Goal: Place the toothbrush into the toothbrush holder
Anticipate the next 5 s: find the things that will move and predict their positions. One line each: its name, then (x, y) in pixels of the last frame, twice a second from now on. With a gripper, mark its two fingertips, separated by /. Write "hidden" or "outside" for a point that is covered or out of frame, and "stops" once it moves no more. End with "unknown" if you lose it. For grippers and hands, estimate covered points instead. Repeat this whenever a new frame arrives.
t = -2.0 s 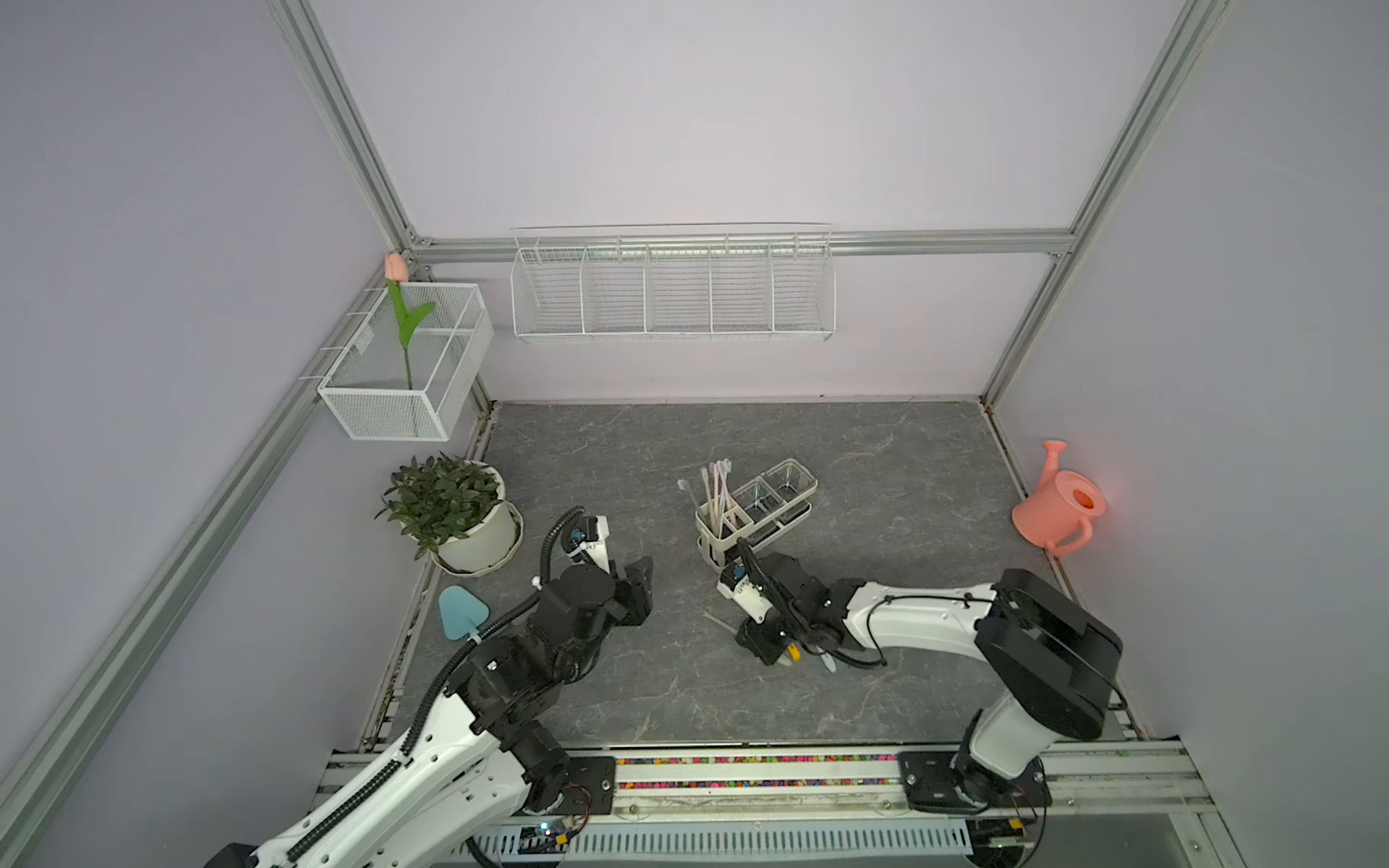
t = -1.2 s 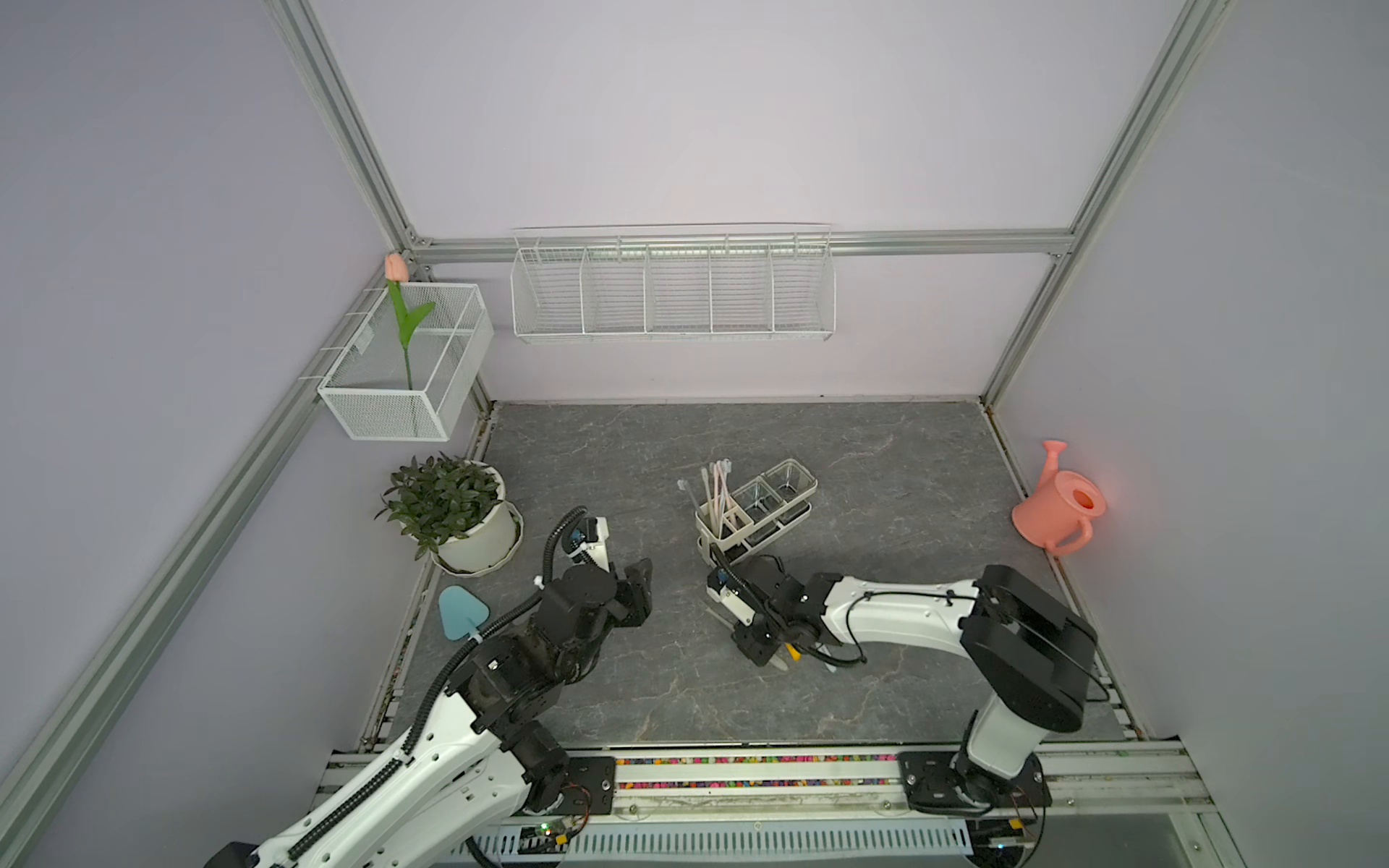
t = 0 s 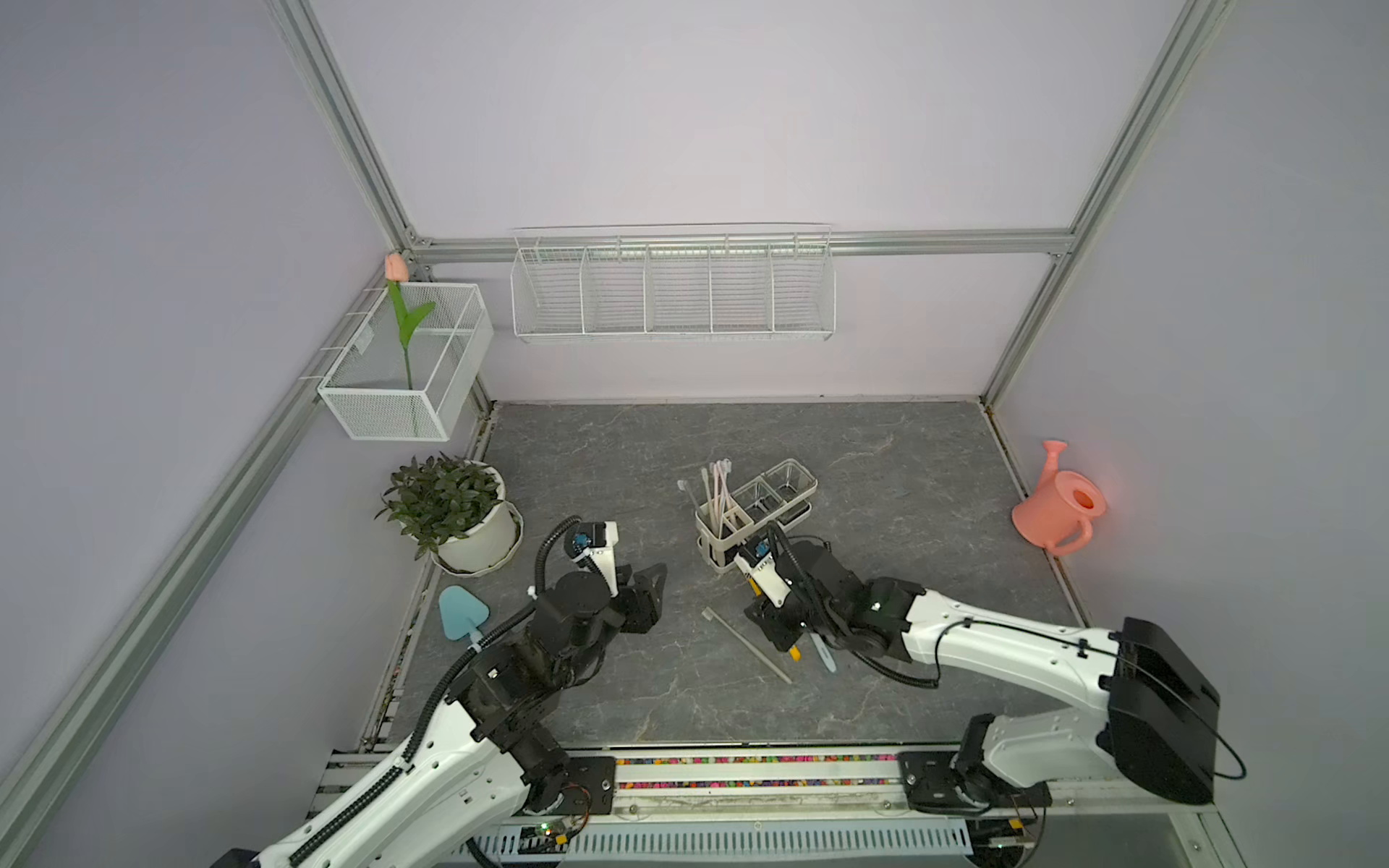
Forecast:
beige toothbrush: (747, 644) (747, 644) (747, 644) (752, 621) (757, 591) (759, 596) (758, 598) (753, 596) (742, 584) (728, 568) hidden
left gripper: (647, 569)/(666, 566) (647, 569)/(666, 566) (647, 569)/(666, 566) (655, 572)/(680, 574) (710, 579)/(737, 592) (729, 568)/(750, 589) (734, 562)/(750, 581) (737, 562)/(746, 572) (731, 553)/(738, 559) (719, 539)/(727, 543) (727, 504)/(736, 509)
right gripper: (760, 629)/(744, 612) (754, 639)/(740, 624) (748, 649)/(736, 637) (756, 635)/(747, 624) (763, 602)/(754, 593) (760, 597)/(752, 589) (760, 600)/(750, 590) (760, 606)/(748, 590) (768, 618)/(752, 599) (781, 635)/(762, 613) (808, 634)/(788, 610)

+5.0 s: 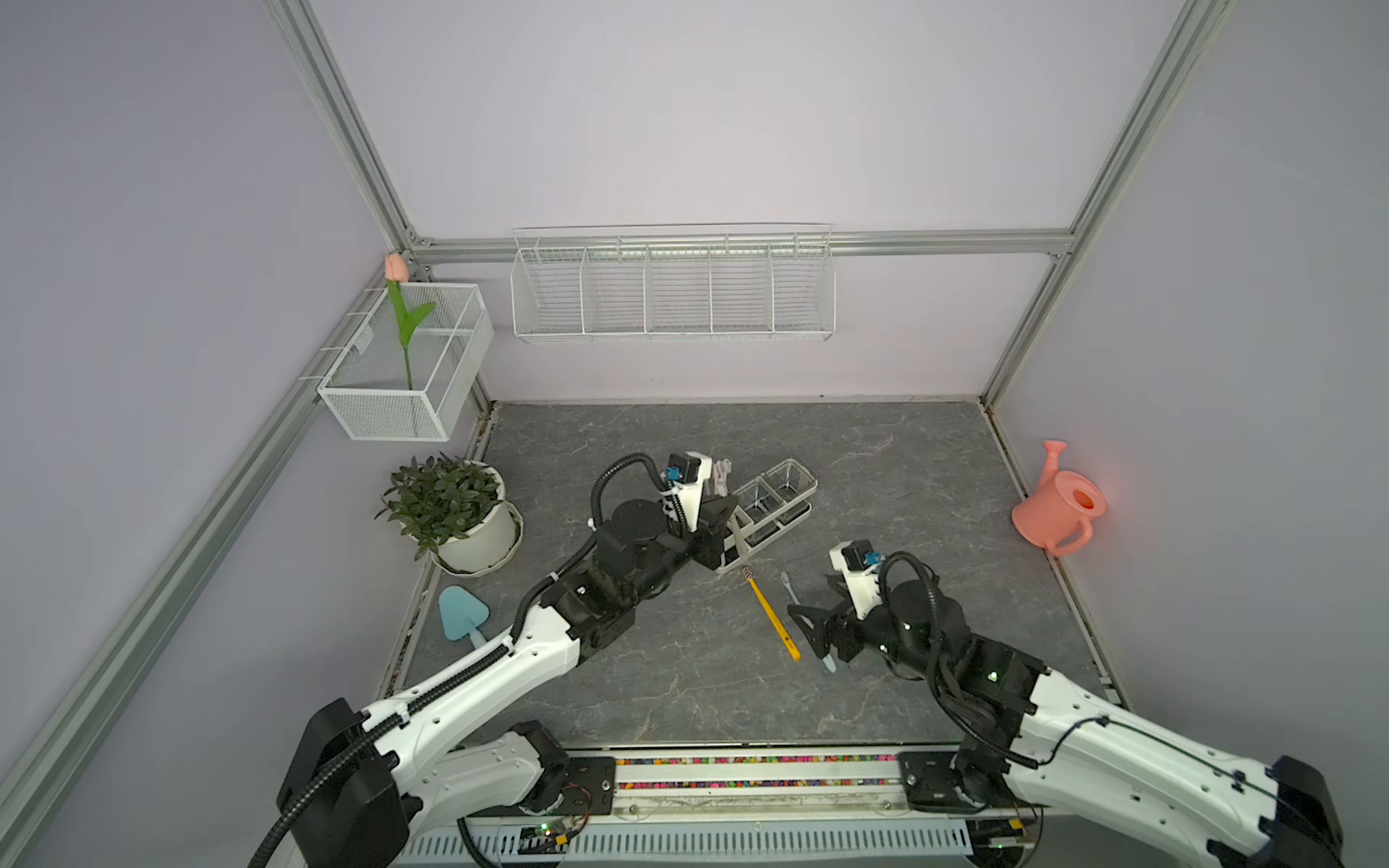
left gripper: (727, 506)/(736, 510) (725, 488)/(734, 493) (727, 488)/(736, 493) (732, 483)/(741, 487) (739, 478)/(748, 483) (742, 482)/(750, 486) (740, 488)/(749, 493) (737, 496)/(745, 501) (734, 503)/(742, 508) (723, 499)/(742, 508) (711, 491)/(734, 500)

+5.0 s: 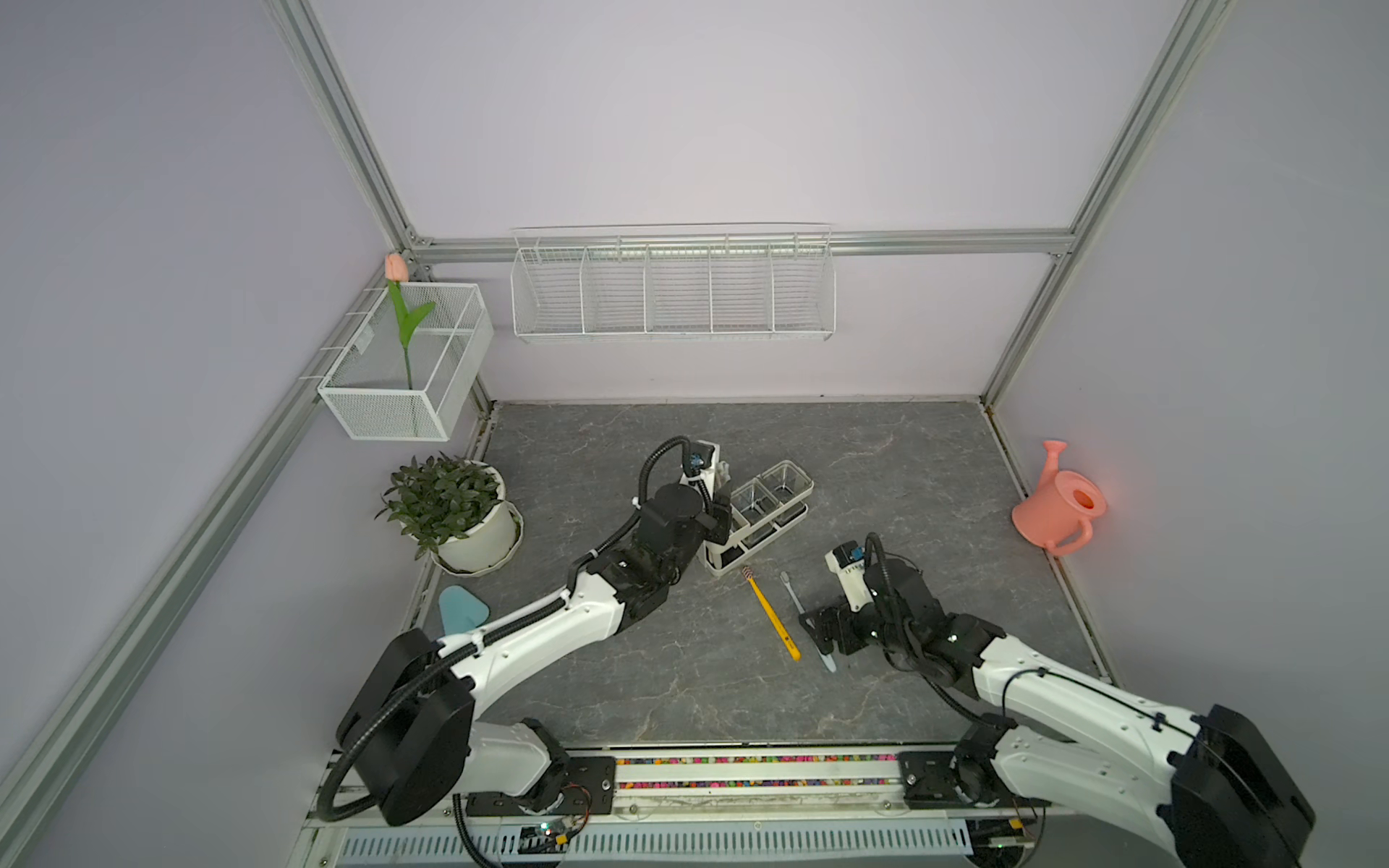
light blue toothbrush: (810, 623) (810, 623) (810, 623) (810, 623) (810, 625) (810, 623) (809, 620) (808, 607) (811, 593) (818, 584) (825, 580)
left gripper: (710, 490)/(734, 499) (647, 510)/(675, 503) (642, 532)/(671, 525) (645, 538)/(673, 532) (648, 538)/(676, 532) (650, 538)/(678, 532) (651, 542)/(679, 537) (681, 556)/(709, 556) (745, 535)/(768, 548) (786, 527)/(806, 543) (803, 530)/(821, 545)
right gripper: (816, 640)/(799, 616) (810, 634)/(792, 610) (805, 638)/(790, 614) (807, 640)/(792, 616) (809, 639)/(796, 619) (808, 641)/(796, 623) (813, 635)/(804, 624) (817, 629)/(808, 618) (819, 617)/(811, 604) (828, 612)/(820, 599) (836, 611)/(827, 598)

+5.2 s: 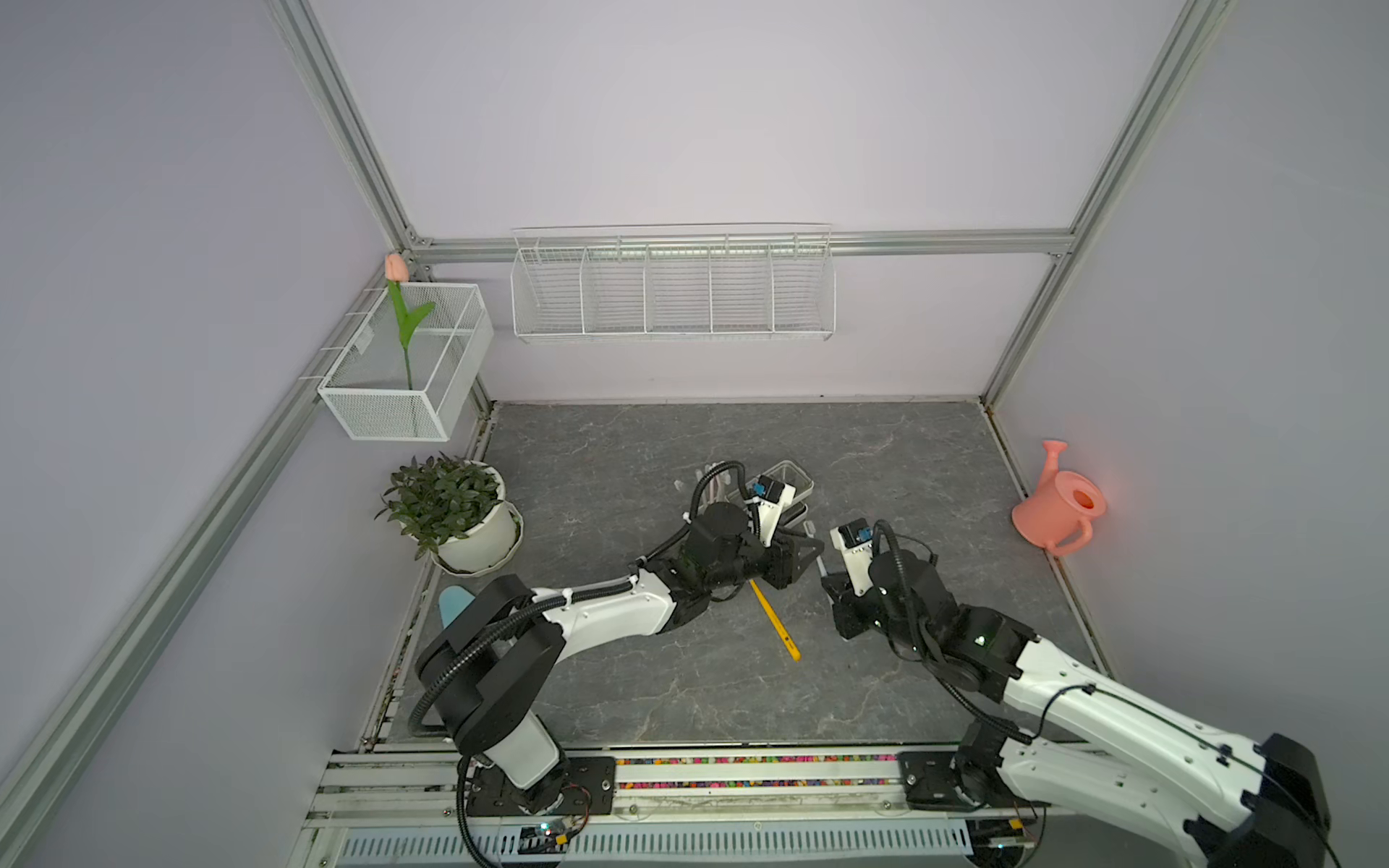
light blue toothbrush: (827, 579) (822, 578) (803, 555) (760, 518) hidden hidden hidden hidden hidden hidden hidden
left gripper: (807, 532)/(825, 547) (816, 534)/(826, 542) (803, 514)/(813, 521) (761, 488)/(770, 495) (747, 491)/(755, 498) (750, 492)/(759, 498) (749, 480)/(757, 486) (747, 487)/(755, 494) (746, 496)/(754, 503) (743, 501)/(752, 508) (742, 508)/(751, 515)

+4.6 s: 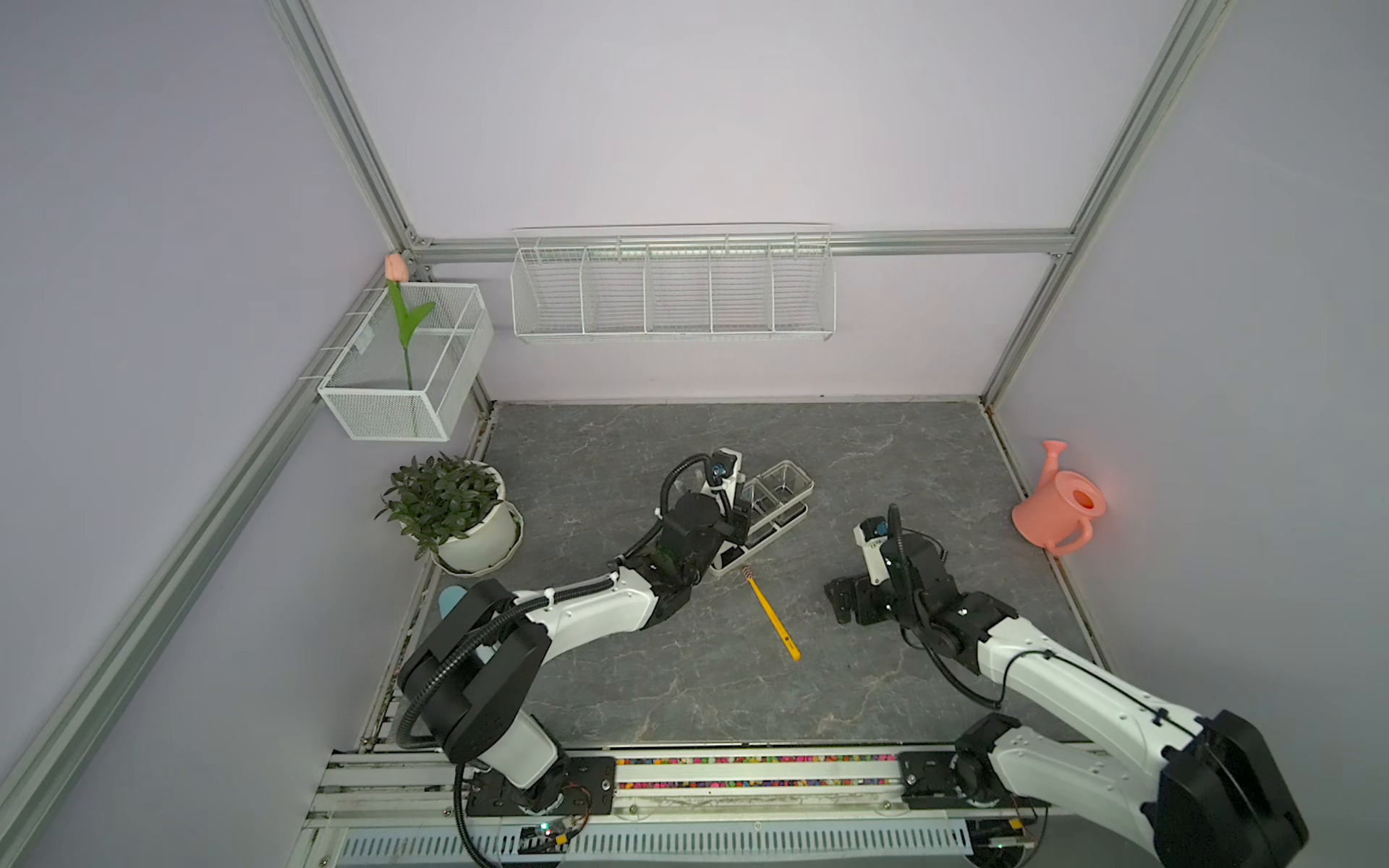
left gripper: (742, 501)/(751, 508) (742, 510)/(751, 516) (742, 510)/(751, 516) (738, 508)/(753, 516) (729, 502)/(750, 513) (722, 496)/(745, 507) (696, 507)/(724, 506) (676, 526)/(704, 521) (662, 542)/(690, 536) (662, 544)/(690, 538) (673, 548)/(699, 544)
right gripper: (840, 618)/(825, 584) (838, 616)/(823, 584) (838, 616)/(823, 584) (836, 616)/(820, 584) (830, 616)/(815, 587) (826, 621)/(812, 595) (793, 635)/(779, 612) (775, 642)/(759, 618) (764, 648)/(747, 624) (767, 657)/(755, 639) (787, 661)/(777, 650)

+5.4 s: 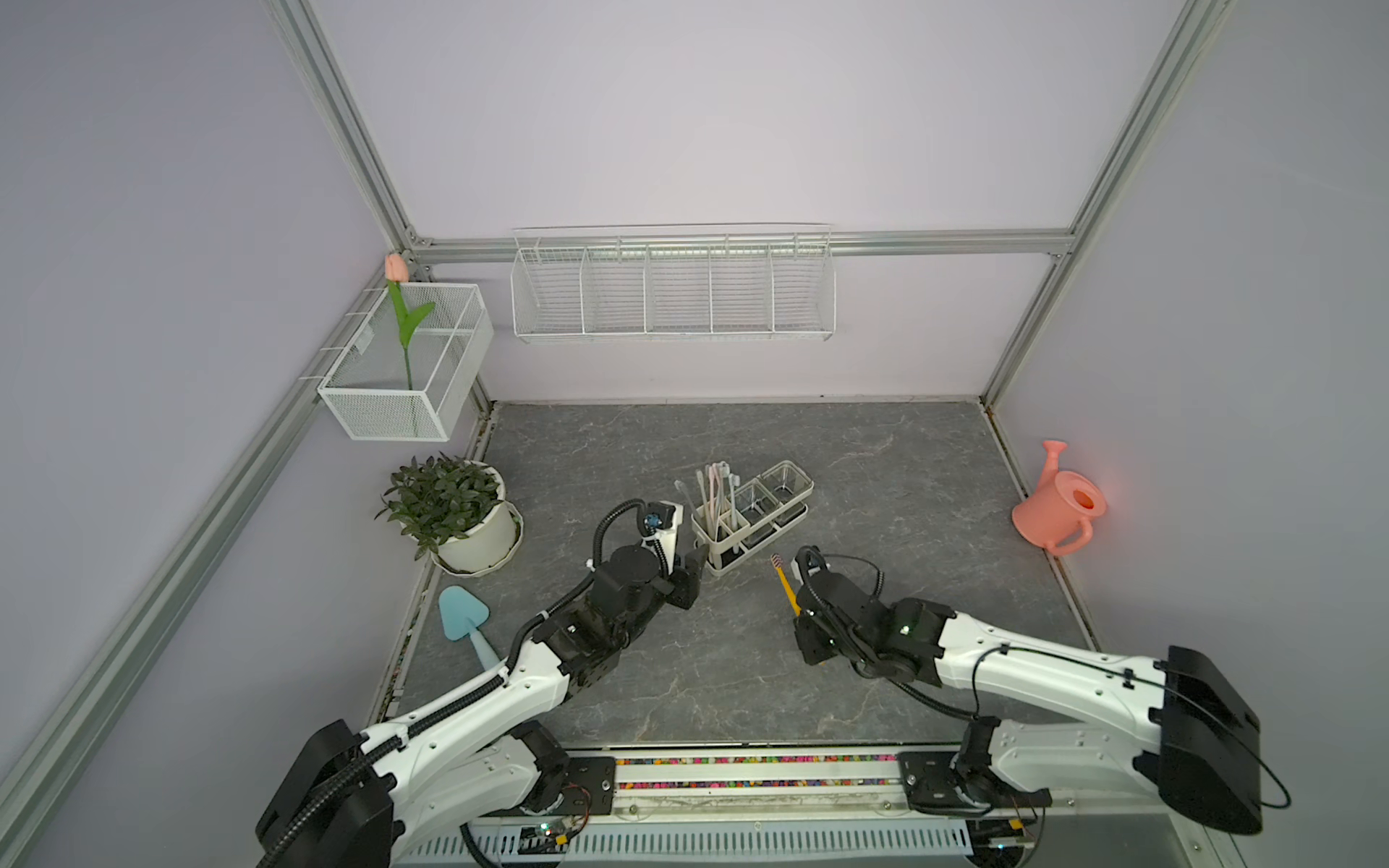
orange toothbrush: (794, 605) (801, 583) (800, 574) (798, 573) (796, 585) (798, 603) (800, 603) (797, 604) (794, 605) (796, 598) (801, 588)
left gripper: (681, 545)/(708, 542) (713, 533)/(736, 541) (740, 532)/(762, 546) (762, 535)/(781, 549) (776, 536)/(789, 546) (776, 532)/(785, 539) (755, 527)/(766, 538) (735, 536)/(749, 549) (734, 542)/(749, 555) (742, 547)/(758, 561) (753, 549)/(770, 564)
right gripper: (812, 649)/(803, 638) (818, 625)/(809, 614) (817, 614)/(808, 603) (816, 612)/(807, 599) (816, 614)/(801, 590) (816, 621)/(796, 587) (812, 632)/(794, 605) (805, 638)/(789, 615) (804, 634)/(791, 619) (810, 629)/(800, 618) (818, 625)/(810, 614)

